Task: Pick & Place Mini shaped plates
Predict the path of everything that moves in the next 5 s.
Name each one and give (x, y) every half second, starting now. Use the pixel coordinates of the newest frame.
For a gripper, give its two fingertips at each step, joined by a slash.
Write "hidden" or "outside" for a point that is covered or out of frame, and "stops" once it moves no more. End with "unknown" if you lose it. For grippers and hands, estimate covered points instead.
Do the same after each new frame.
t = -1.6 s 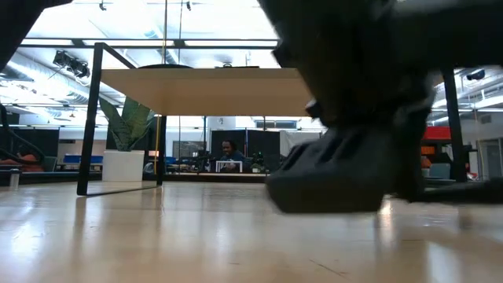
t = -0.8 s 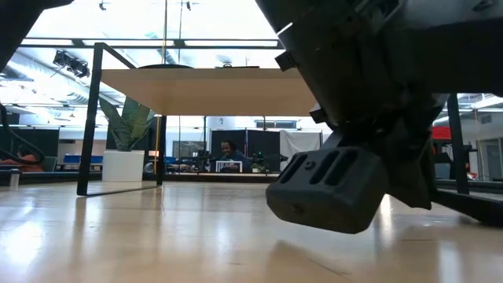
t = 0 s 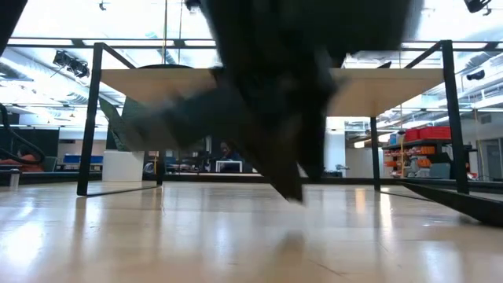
robot's left gripper: (312, 185)/(290, 207) (270, 32)/(266, 32) outside outside outside (145, 7)/(145, 7) outside outside stops

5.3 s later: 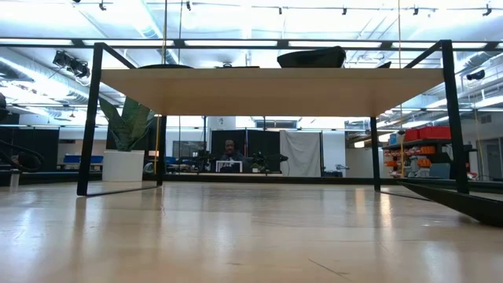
robot's right gripper: outside outside outside outside outside outside/(476, 141) (493, 193)/(458, 187) (478, 190)/(455, 187) (461, 193)/(445, 190) (461, 193)/(456, 192) (461, 194)/(461, 194)

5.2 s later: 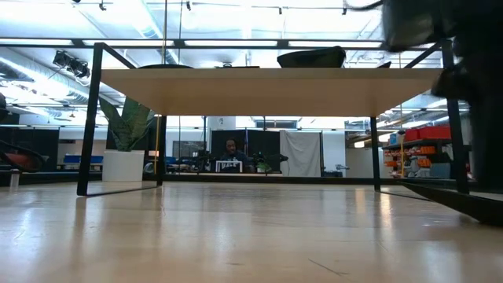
black leaf-shaped mini plate: (470, 204) (470, 204) (470, 204) (469, 205) (466, 206) (464, 149) (423, 26) (385, 0) (386, 21) (380, 39) (374, 50)
robot's right gripper: (487, 191)/(487, 191) outside/(497, 144) (494, 207)/(467, 195) (469, 207)/(455, 200) (453, 202)/(453, 202) (454, 151)/(454, 151) outside outside (401, 14)/(401, 14) (402, 33)/(402, 33) (396, 38)/(396, 38)

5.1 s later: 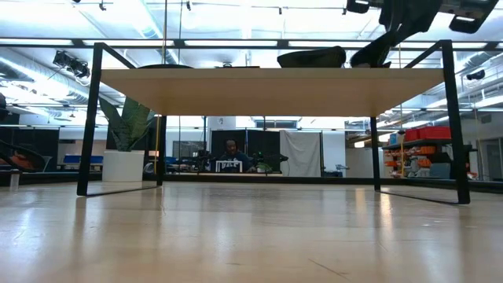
black leaf-shaped mini plate: (373, 53) (376, 64) hidden hidden hidden hidden hidden hidden hidden hidden hidden
robot's right gripper: (394, 41)/(394, 41) (386, 60)/(386, 60) (388, 61)/(382, 60) (385, 45)/(373, 45) (367, 20)/(366, 21) (385, 25)/(385, 25) (410, 44)/(409, 44) (413, 31)/(413, 31) (412, 34)/(411, 35) (407, 49)/(407, 49) (405, 52)/(405, 52)

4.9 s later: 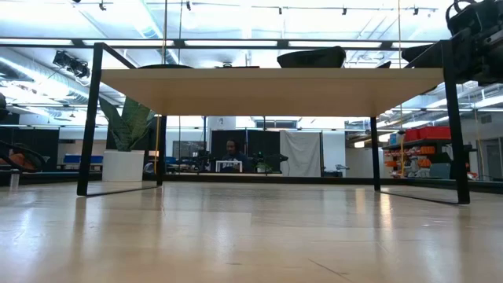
robot's left gripper: outside outside outside outside outside outside (103, 13)/(100, 11) (112, 19)/(109, 16) (119, 39)/(116, 37) (120, 59)/(117, 58) (121, 57)/(118, 55)

